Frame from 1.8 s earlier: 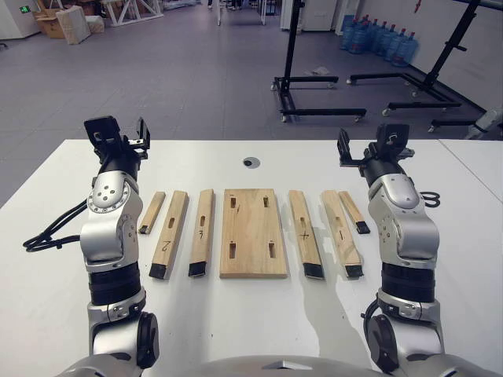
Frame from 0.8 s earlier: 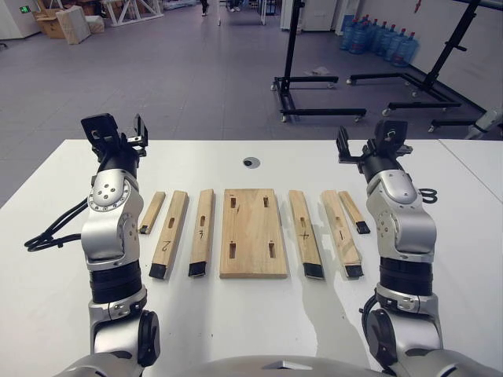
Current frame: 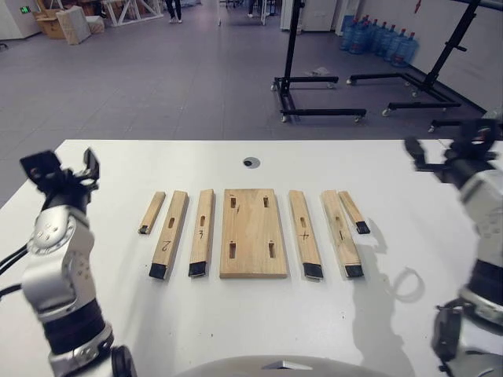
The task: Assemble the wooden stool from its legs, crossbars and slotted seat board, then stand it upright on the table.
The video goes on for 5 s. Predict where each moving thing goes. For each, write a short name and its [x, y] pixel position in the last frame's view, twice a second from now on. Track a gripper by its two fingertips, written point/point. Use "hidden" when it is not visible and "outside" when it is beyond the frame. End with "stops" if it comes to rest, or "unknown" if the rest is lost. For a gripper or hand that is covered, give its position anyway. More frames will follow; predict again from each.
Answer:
short wooden crossbar: [354, 212] [354, 212] [354, 212] [354, 212] [354, 212] [378, 168] [285, 154] [250, 155] [238, 156] [228, 156] [227, 156]
left gripper: [46, 155]/[89, 148] [70, 164]/[112, 160] [74, 163]/[115, 159] [77, 162]/[118, 158] [80, 161]/[120, 157] [140, 150]/[163, 143] [206, 129]/[218, 124] [218, 126]/[230, 122] [219, 129]/[231, 123] [220, 132]/[231, 126] [219, 136]/[226, 133]
right gripper: [408, 139]/[456, 135] [355, 196]/[391, 192] [350, 202]/[384, 199] [347, 208]/[377, 204] [350, 213]/[370, 209] [374, 172]/[390, 168] [284, 161]/[295, 153] [250, 164]/[260, 153] [239, 165]/[249, 154] [229, 167]/[240, 155] [228, 168]/[240, 156]

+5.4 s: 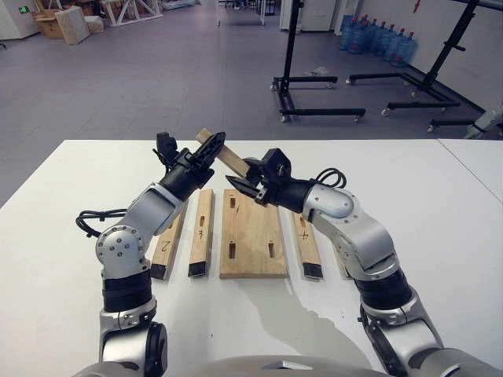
short wooden crossbar: [226, 156] [182, 174] [147, 191] [151, 199] [156, 200] [160, 204] [160, 206] stops
left gripper: [219, 136]/[225, 133] [175, 158]/[184, 155] [140, 178]/[152, 175] [143, 185]/[153, 182] [148, 186]/[158, 184] [153, 189]/[163, 188] [150, 191]/[164, 190] [145, 193]/[164, 191] [136, 166]/[163, 165] [126, 119]/[159, 119] [127, 130]/[159, 128]
right gripper: [226, 176]/[244, 159] [257, 159]/[283, 145] [282, 147]/[312, 135] [275, 150]/[306, 138] [273, 152]/[303, 139] stops

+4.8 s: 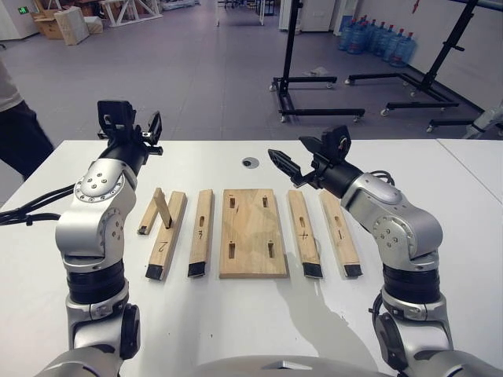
short wooden crossbar: [163, 208] [163, 208] [163, 208] [164, 208] [164, 208] [164, 208] [164, 208] [164, 206] [168, 180] [188, 108] [203, 116]
wooden leg marked 2: [167, 236] [167, 236] [167, 236] [167, 236] [167, 236] [167, 236] [167, 236] [167, 234] [181, 205] [233, 127] [248, 136]
left gripper: [125, 112]/[158, 112] [130, 156]/[160, 154] [143, 187]/[167, 188] [155, 218]/[173, 223] [158, 232]/[176, 238] [155, 235]/[176, 239] [152, 238]/[177, 241] [153, 239]/[173, 240] [167, 215]/[185, 215] [221, 146]/[232, 145] [236, 154]/[246, 153]
right gripper: [269, 150]/[299, 137] [270, 152]/[300, 141] [281, 159]/[313, 148] [292, 165]/[325, 156] [295, 166]/[328, 158] [292, 165]/[324, 157] [288, 164]/[321, 155] [288, 162]/[319, 153] [296, 149]/[321, 137] [304, 107]/[311, 78] [269, 113]/[276, 83]

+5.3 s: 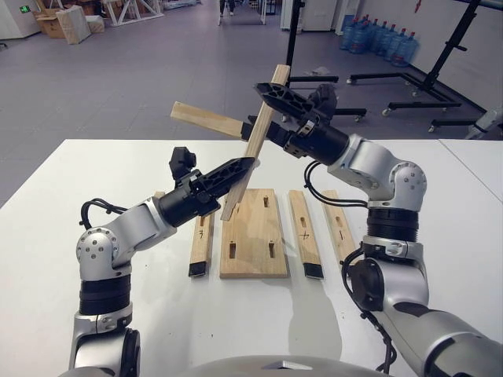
short wooden crossbar: [212, 121] [215, 124] [215, 124] [240, 118] [264, 112] [264, 129] [249, 153] [248, 145] [248, 137] stops
wooden leg marked 2: [256, 141] [257, 144] [259, 144] [281, 132] [303, 120] [301, 133] [288, 156] [288, 146] [291, 139] stops
left gripper: [244, 159]/[255, 159] [245, 161]/[255, 161] [247, 163]/[258, 163] [226, 182]/[244, 186] [205, 201]/[230, 210] [202, 220]/[228, 231] [207, 234]/[232, 246] [206, 234]/[226, 247] [224, 216]/[238, 234] [250, 209]/[257, 237] [260, 221]/[264, 257]
right gripper: [248, 117]/[255, 86] [248, 122]/[251, 96] [248, 115]/[253, 101] [266, 109]/[274, 98] [284, 104]/[294, 95] [281, 125]/[290, 113] [268, 155]/[273, 138] [267, 148]/[273, 129] [270, 138]/[275, 120] stops

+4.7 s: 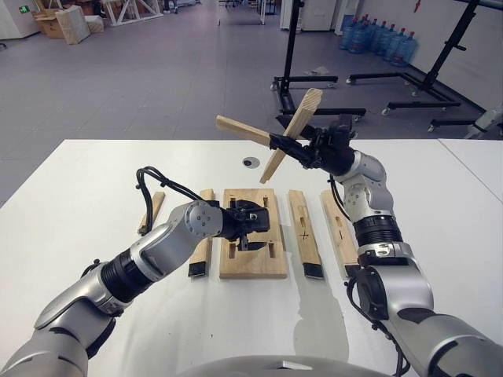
short wooden crossbar: [248, 132] [248, 134] [250, 139] [262, 161] [262, 167] [252, 172] [247, 180] [245, 182] [244, 177] [241, 173] [246, 170]
wooden leg marked 2: [292, 135] [291, 137] [293, 141] [301, 159] [300, 168] [289, 171] [285, 176] [282, 179] [279, 178] [274, 175] [280, 173]
slotted wooden seat board: [251, 233] [252, 236] [255, 245] [255, 245] [255, 245] [255, 245] [253, 246] [247, 247] [236, 247] [232, 242] [232, 241]
wooden leg marked 3: [202, 232] [202, 232] [202, 232] [202, 232] [202, 232] [202, 232] [202, 232] [200, 233] [196, 233] [192, 232] [192, 232]
left gripper: [260, 210]/[266, 244] [259, 229]/[263, 265] [262, 222]/[267, 258] [242, 139]/[259, 162] [187, 86]/[200, 84] [191, 102]/[202, 101] [196, 105]/[208, 104] [198, 107]/[210, 106] [197, 109]/[209, 107] [195, 109]/[207, 108] [195, 112]/[206, 111]
right gripper: [270, 134]/[276, 117] [269, 135]/[275, 118] [272, 139]/[277, 122] [284, 156]/[285, 142] [284, 164]/[286, 150] [273, 172]/[275, 156] [267, 179]/[268, 162] [264, 181]/[265, 165] [262, 175]/[265, 164] [259, 171]/[263, 162] [257, 213]/[267, 196]

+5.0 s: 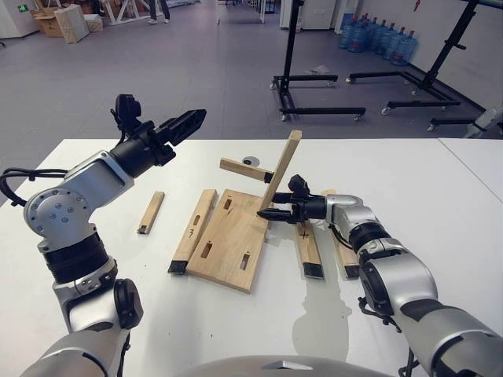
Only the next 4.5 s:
slotted wooden seat board: [232, 241] [232, 241] [232, 241] [232, 241] [235, 242] [245, 243] [254, 243] [254, 243] [263, 243] [263, 243]
wooden leg marked 1: [341, 233] [341, 233] [341, 233] [341, 233] [342, 233] [348, 227] [354, 215] [362, 183] [363, 169] [413, 75]
left gripper: [195, 112]/[206, 111] [145, 115]/[169, 119] [125, 205]/[149, 223] [157, 235]/[181, 254] [175, 237]/[197, 255] [196, 237]/[219, 256] [209, 239]/[230, 260] [186, 254]/[204, 278] [221, 252]/[240, 275] [142, 121]/[165, 141]
right gripper: [257, 213]/[267, 196] [322, 180]/[340, 158] [329, 215]/[364, 211] [332, 242]/[360, 240] [332, 242]/[356, 241] [340, 235]/[361, 233] [347, 224]/[367, 222] [355, 196]/[377, 193] [355, 182]/[378, 180] [405, 108]/[431, 104]

